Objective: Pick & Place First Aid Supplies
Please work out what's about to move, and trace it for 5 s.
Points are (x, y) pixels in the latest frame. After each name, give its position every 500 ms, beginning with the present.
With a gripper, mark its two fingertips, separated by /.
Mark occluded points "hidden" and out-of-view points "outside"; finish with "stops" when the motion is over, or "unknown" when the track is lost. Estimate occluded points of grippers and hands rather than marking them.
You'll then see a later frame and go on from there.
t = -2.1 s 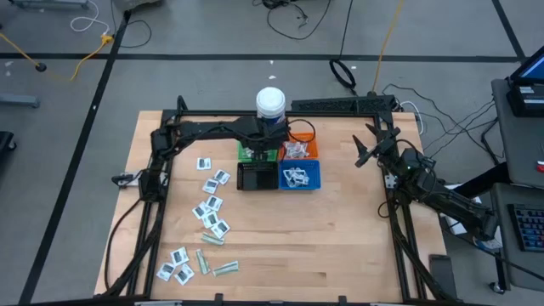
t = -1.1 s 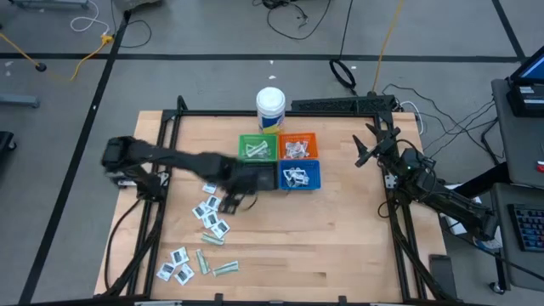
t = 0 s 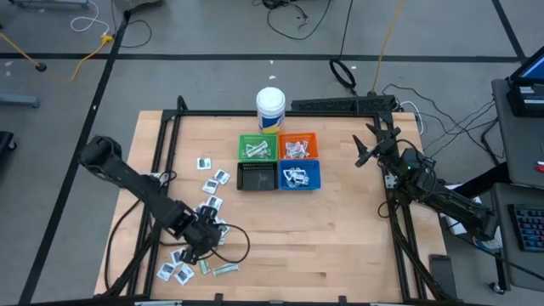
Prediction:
long green packet: (212, 240) (212, 240) (212, 239) hidden hidden hidden hidden hidden hidden hidden (258, 150)
robot's left gripper: (215, 235)/(209, 249) (215, 234)/(209, 247) (213, 236)/(210, 244) (206, 237)/(206, 237) (205, 227)/(205, 227) (227, 182)/(227, 182) (230, 148)/(230, 148) (247, 145)/(247, 145) (254, 142)/(255, 150) (250, 132)/(254, 145) (238, 145)/(249, 152)

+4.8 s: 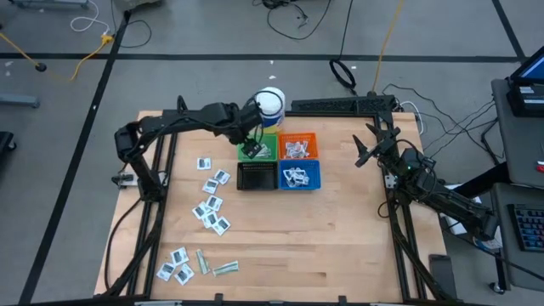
robot's left gripper: (241, 136)/(251, 145) (231, 164)/(244, 168) (224, 208)/(238, 210) (200, 249)/(215, 248) (193, 259)/(208, 258) (194, 255)/(207, 254) (195, 254)/(200, 254) (205, 255)/(205, 255) (198, 247)/(198, 247) (197, 245)/(197, 245) (220, 215)/(220, 215)

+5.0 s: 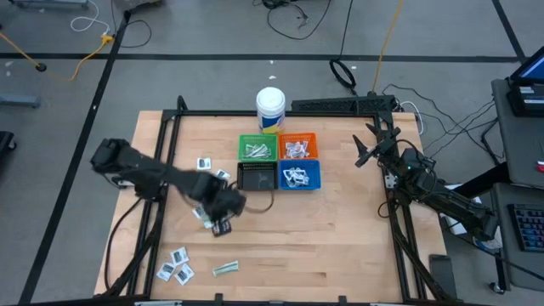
robot's left gripper: (220, 215)/(220, 215) (227, 170)/(227, 170) (241, 149)/(241, 149) (255, 147)/(255, 147) (261, 148)/(261, 149) (260, 144)/(261, 153) (260, 159)/(261, 172) (247, 199)/(249, 213) (225, 244)/(228, 260) (219, 254)/(221, 269) (221, 259)/(224, 273)

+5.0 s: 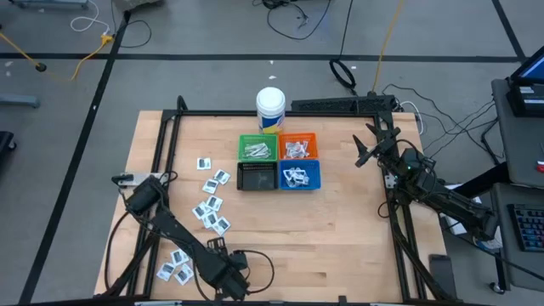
robot's left gripper: (221, 259)/(224, 273) (222, 263)/(224, 272) (221, 263)/(221, 263) (213, 246)/(213, 246) (218, 209)/(218, 209) (224, 160)/(224, 160) (238, 137)/(238, 137) (253, 141)/(253, 141) (252, 138)/(252, 142) (249, 135)/(249, 145) (226, 138)/(233, 147)

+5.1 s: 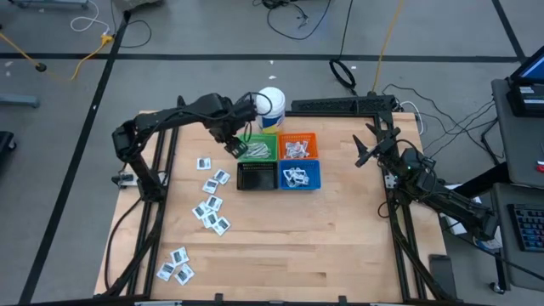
robot's left gripper: (223, 140)/(231, 147) (207, 150)/(216, 156) (196, 155)/(205, 160) (201, 159)/(209, 164) (204, 161)/(212, 165) (209, 165)/(210, 165) (203, 167)/(203, 168) (208, 170)/(208, 170) (240, 164)/(240, 165) (254, 170)/(254, 171) (263, 173)/(264, 175)

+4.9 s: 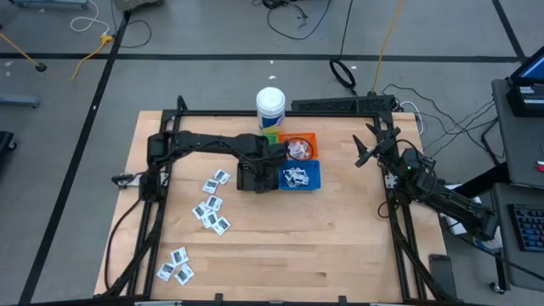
robot's left gripper: (263, 174)/(263, 175) (262, 170)/(264, 178) (258, 168)/(263, 180) (239, 162)/(245, 174) (218, 162)/(225, 173) (220, 168)/(227, 178) (219, 173)/(225, 181) (221, 178)/(222, 178) (213, 173)/(213, 173) (199, 171)/(199, 171) (231, 166)/(231, 166)

